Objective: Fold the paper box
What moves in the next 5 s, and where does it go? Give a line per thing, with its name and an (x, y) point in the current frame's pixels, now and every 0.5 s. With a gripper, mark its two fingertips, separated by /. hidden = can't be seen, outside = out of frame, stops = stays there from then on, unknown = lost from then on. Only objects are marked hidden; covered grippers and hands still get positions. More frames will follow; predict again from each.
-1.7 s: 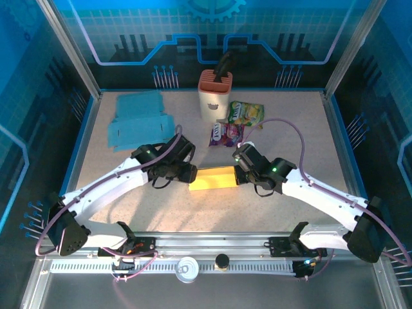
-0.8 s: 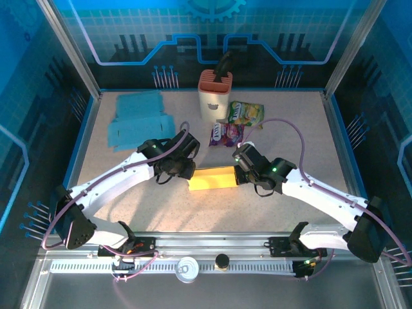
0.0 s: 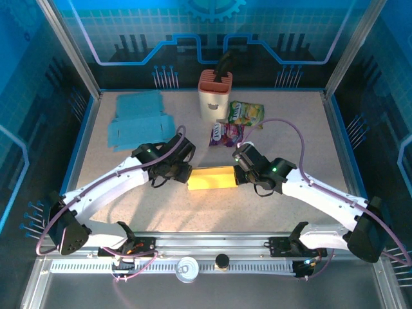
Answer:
robot's left gripper: (178, 170)/(185, 173) (181, 171)/(185, 173) (183, 171)/(184, 171) (185, 171)/(185, 171) stops

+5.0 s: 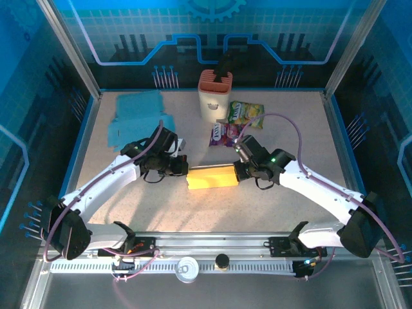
robot's left gripper: (187, 171)/(187, 171) (187, 172)/(188, 172) (187, 171)/(188, 171) (187, 171)/(187, 171) (187, 172)/(187, 172) (183, 174)/(187, 173) (178, 174)/(187, 174) (180, 170)/(186, 171) stops

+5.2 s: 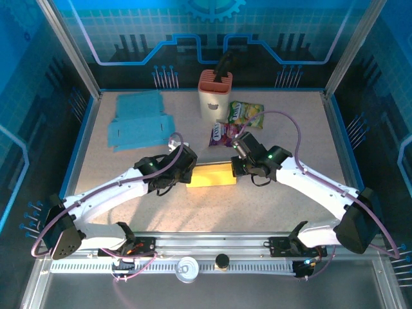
robot's right gripper: (238, 165)/(238, 165) (236, 166)/(239, 165) (238, 166)/(250, 174) (237, 161)/(241, 175) (237, 164)/(238, 171) stops

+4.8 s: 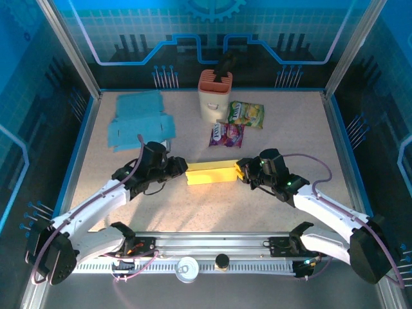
yellow paper box: (212, 173) (213, 172) (223, 179) (228, 185) (230, 188) (253, 183) (279, 174) (290, 169) stops
flat blue cardboard box blank: (141, 122) (141, 122) (141, 122) (141, 122) (141, 122) (141, 122) (141, 122) (141, 122) (141, 122) (142, 129) (161, 156)
robot's left gripper: (181, 167)/(186, 165) (185, 167)/(186, 166) (196, 178)/(196, 177) (201, 196)/(208, 195) (200, 197)/(210, 195) (226, 192)/(229, 191) (260, 172)/(262, 171) (241, 163)/(250, 161) (152, 138)/(158, 133) (147, 142)/(150, 138) (166, 174)/(166, 172)
robot's right gripper: (237, 165)/(238, 169) (238, 166)/(238, 169) (246, 170)/(249, 178) (256, 185)/(261, 194) (252, 180)/(261, 187) (258, 174)/(268, 179) (262, 175)/(272, 179) (257, 175)/(268, 178) (249, 174)/(259, 176) (231, 177)/(240, 175) (228, 176)/(237, 176)

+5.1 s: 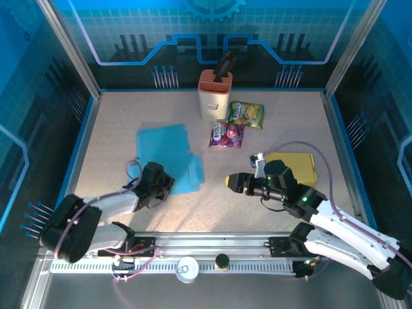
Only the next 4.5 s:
flat blue cardboard box blank: (165, 163) (169, 169) (169, 169) (180, 169) (192, 170) (198, 170) stops
robot's left gripper: (172, 182)/(173, 181) (177, 175)/(179, 169) (146, 179)/(151, 174) (168, 189)/(170, 186) (182, 187)/(185, 182) (159, 176)/(163, 171) (162, 178)/(165, 175) (168, 181)/(170, 178) stops
robot's right gripper: (227, 179)/(237, 180) (217, 187)/(225, 192) (214, 186)/(223, 193) (216, 187)/(224, 194) (218, 193)/(225, 202) (218, 190)/(225, 200) (219, 189)/(225, 198) (221, 183)/(227, 192) (223, 184)/(230, 193) (222, 186)/(229, 195)

